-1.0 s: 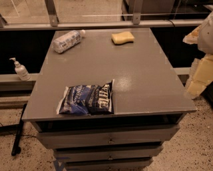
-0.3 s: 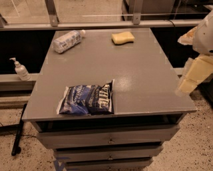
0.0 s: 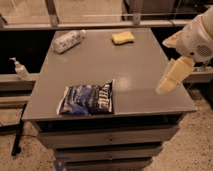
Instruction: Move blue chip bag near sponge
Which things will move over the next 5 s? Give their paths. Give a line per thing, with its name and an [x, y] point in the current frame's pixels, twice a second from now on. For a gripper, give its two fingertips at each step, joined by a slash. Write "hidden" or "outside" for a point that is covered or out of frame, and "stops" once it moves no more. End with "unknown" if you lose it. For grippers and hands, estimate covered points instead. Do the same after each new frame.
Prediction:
blue chip bag: [87, 99] [87, 99] [87, 99] [87, 99] [87, 99] [87, 100] [87, 100] [95, 92] [105, 85] [122, 70] [131, 63]
robot gripper: [159, 91]/[163, 43] [140, 91]/[147, 47] [124, 97]/[132, 55] [112, 102]/[122, 60] [101, 107]/[111, 65] [99, 109]/[109, 74] [98, 112]/[107, 83] [107, 96]/[110, 84] [117, 83]/[120, 76] [133, 68]/[136, 62] [142, 61]/[145, 55]

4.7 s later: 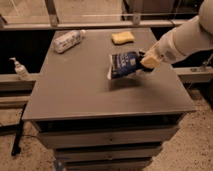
blue chip bag: [130, 64] [132, 63] [138, 56] [148, 46] [154, 39] [155, 35] [149, 35] [142, 36] [136, 37] [137, 37] [138, 38]
yellow sponge: [123, 38] [123, 38] [123, 38] [123, 38] [123, 38] [123, 38] [123, 38] [118, 37] [113, 37] stops
robot gripper: [141, 62]/[144, 56] [142, 60]/[145, 54] [148, 54]/[151, 48] [157, 44]/[160, 39] [163, 36]/[165, 32] [163, 33]/[165, 29] [157, 34]/[159, 30] [150, 35]/[153, 30] [144, 35]/[146, 31] [144, 38]/[148, 29] [142, 46]/[152, 25]

